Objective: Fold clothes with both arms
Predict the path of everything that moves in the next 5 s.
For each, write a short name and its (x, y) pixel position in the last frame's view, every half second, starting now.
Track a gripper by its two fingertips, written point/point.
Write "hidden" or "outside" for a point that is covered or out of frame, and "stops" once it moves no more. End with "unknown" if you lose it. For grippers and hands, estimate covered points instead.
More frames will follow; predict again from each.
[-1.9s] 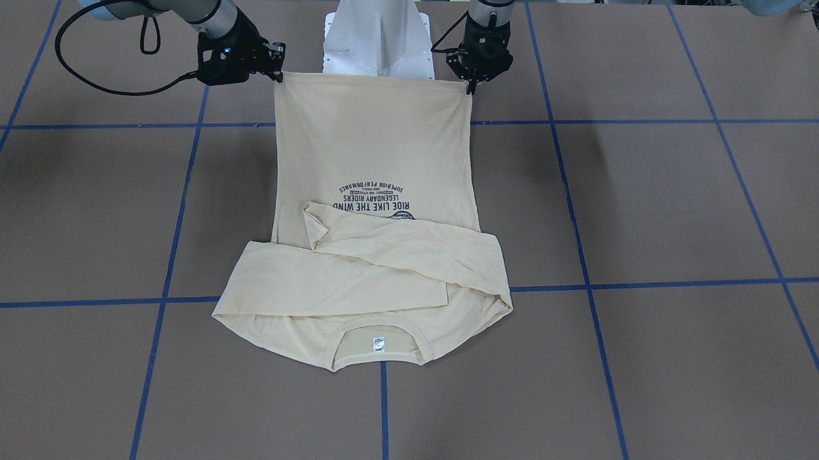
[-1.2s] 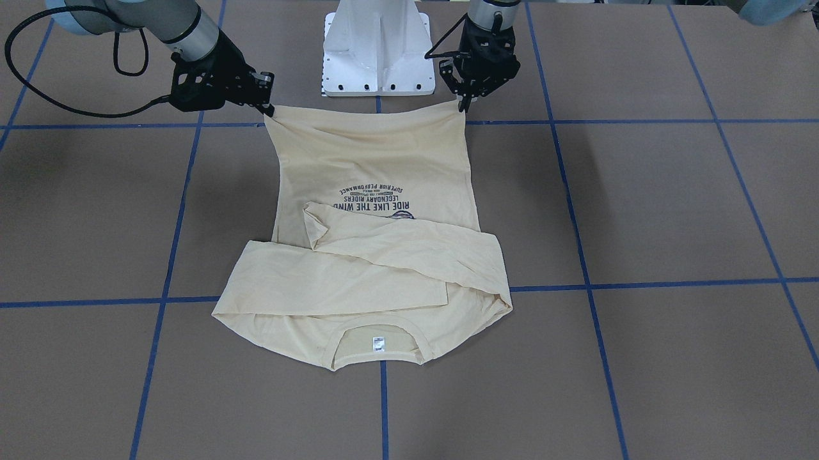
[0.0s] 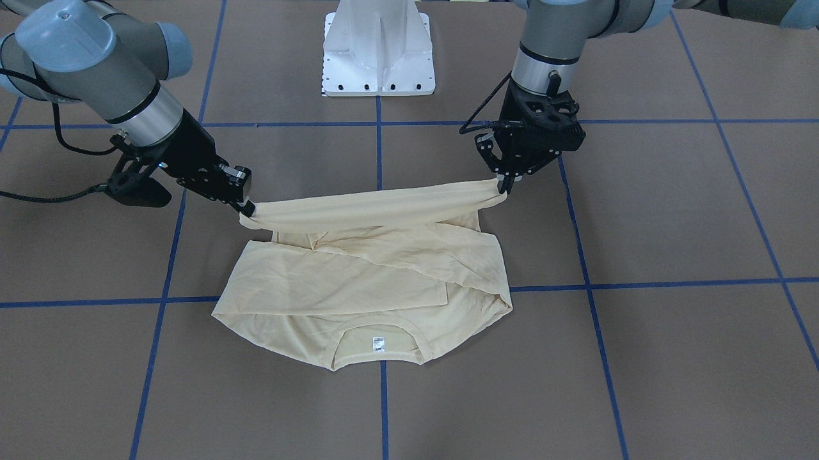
robot's left gripper: (503, 192)/(502, 191) (504, 209)/(502, 209) (498, 232)/(496, 232) (497, 271)/(496, 271) (506, 307)/(504, 307) (506, 314)/(505, 314) (494, 308)/(493, 308) (491, 304)/(490, 304) (495, 304)/(482, 304) (510, 302)/(465, 298) (517, 294)/(468, 288)
robot's right gripper: (251, 212)/(250, 211) (243, 240)/(242, 240) (249, 265)/(248, 265) (248, 287)/(247, 287) (251, 306)/(250, 306) (250, 312)/(250, 312) (253, 314)/(253, 314) (256, 314)/(255, 314) (260, 314)/(259, 314) (267, 319)/(238, 315) (270, 308)/(224, 303)

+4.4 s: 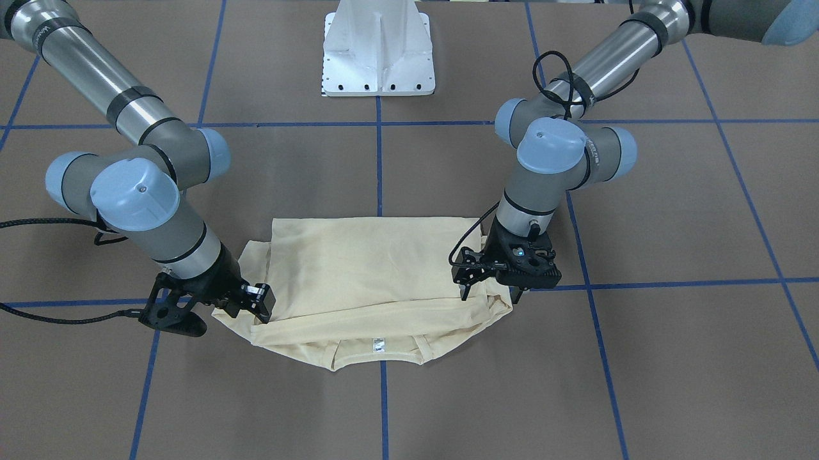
cream long-sleeved shirt: (369, 286) (369, 286) (369, 286) (369, 286) (369, 286) (369, 286) (369, 286) (370, 274) (371, 253) (373, 232) (376, 204)
robot's left gripper: (507, 302)/(467, 299) (515, 296)/(466, 291) (525, 278)/(477, 271) (526, 269)/(476, 262) stops
robot's right gripper: (267, 319)/(241, 314) (271, 311)/(225, 306) (275, 265)/(234, 258) (296, 242)/(258, 234) (303, 233)/(265, 226) (305, 230)/(269, 222) (296, 227)/(288, 225) (293, 221)/(292, 220) (310, 187)/(308, 187) (351, 132)/(349, 131) (376, 106)/(374, 106)

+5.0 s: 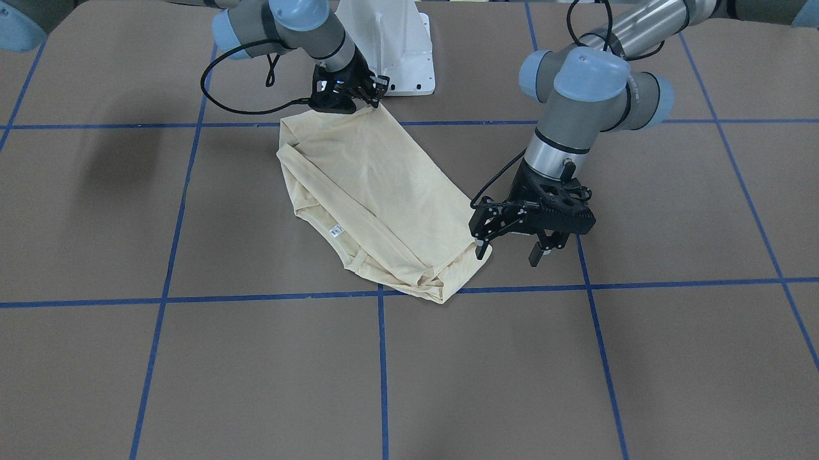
robot's left gripper: (529, 265)/(480, 257) (528, 263)/(479, 256) (520, 254)/(471, 245) (497, 231)/(453, 225) (496, 223)/(455, 220) (500, 224)/(460, 223) (500, 225)/(461, 224) (500, 226)/(463, 226) (500, 229)/(467, 229) (495, 229)/(469, 229) (483, 230)/(477, 230)
robot's right gripper: (376, 106)/(374, 106) (387, 105)/(369, 104) (386, 132)/(348, 131) (364, 164)/(323, 166) (359, 173)/(317, 175) (358, 174)/(316, 176) (357, 176)/(315, 177) (356, 177)/(313, 178) stops

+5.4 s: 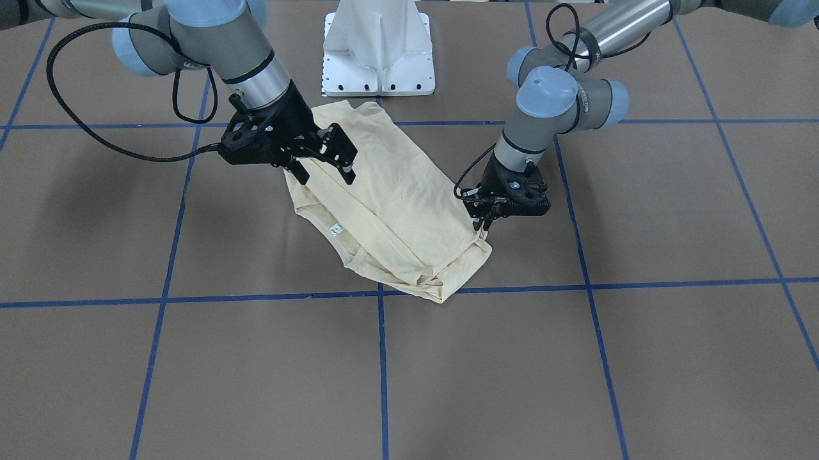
cream long-sleeved shirt: (376, 204) (378, 205) (384, 210) (400, 223) (404, 238) (409, 254) (412, 267) stops
robot's left gripper: (484, 229)/(475, 228) (482, 232)/(481, 232) (493, 246)/(493, 246) (494, 283)/(494, 283) (483, 320)/(482, 320) (465, 349)/(464, 349) (470, 367)/(469, 367) (523, 381)/(478, 387) (565, 361)/(516, 364) (595, 324)/(548, 322) (603, 313)/(556, 309)
robot's right gripper: (351, 182)/(308, 183) (349, 184)/(306, 185) (346, 187)/(304, 187) (342, 192)/(299, 191) (334, 199)/(291, 197) (329, 201)/(287, 199) (325, 204)/(283, 201) (322, 206)/(280, 202) (329, 201)/(285, 197) (357, 179)/(310, 180) (387, 173)/(344, 180)

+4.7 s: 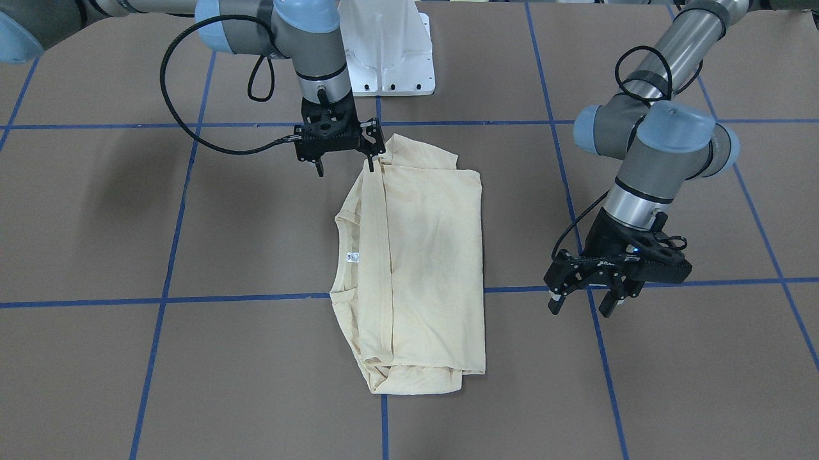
robot's right gripper: (370, 171)/(324, 175) (393, 177)/(352, 183) (390, 175)/(350, 181) (380, 176)/(341, 180) (369, 180)/(329, 184) (350, 180)/(310, 184) (347, 181)/(306, 186) (361, 187)/(319, 194) (382, 215)/(341, 225) (383, 225)/(345, 234) (378, 232)/(348, 240)

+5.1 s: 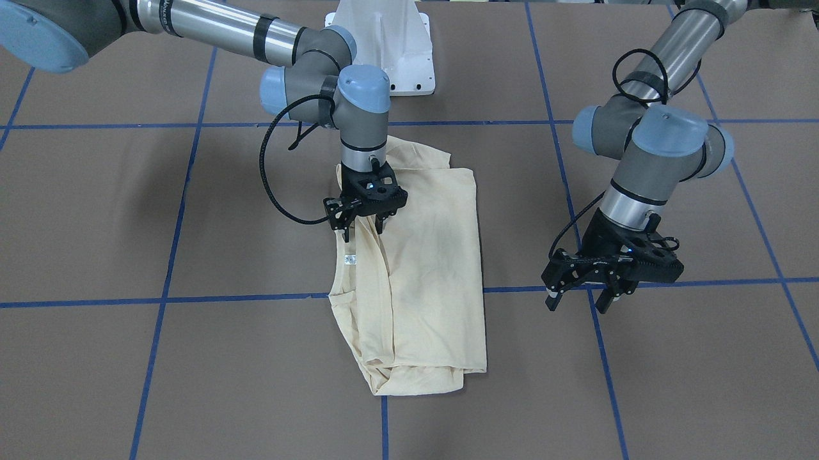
cream long-sleeved shirt: (409, 268) (409, 269) (408, 269) (408, 270) (408, 270) (404, 272) (401, 274) (399, 275) (398, 275) (394, 276) (391, 277)
robot's right gripper: (377, 233)/(347, 241) (373, 237)/(343, 246) (367, 244)/(337, 252) (365, 245)/(335, 253) (362, 245)/(331, 253) (354, 251)/(323, 258) (345, 257)/(315, 263) (341, 260)/(311, 267) (328, 266)/(297, 273) (299, 281)/(266, 289) (317, 287)/(274, 298)

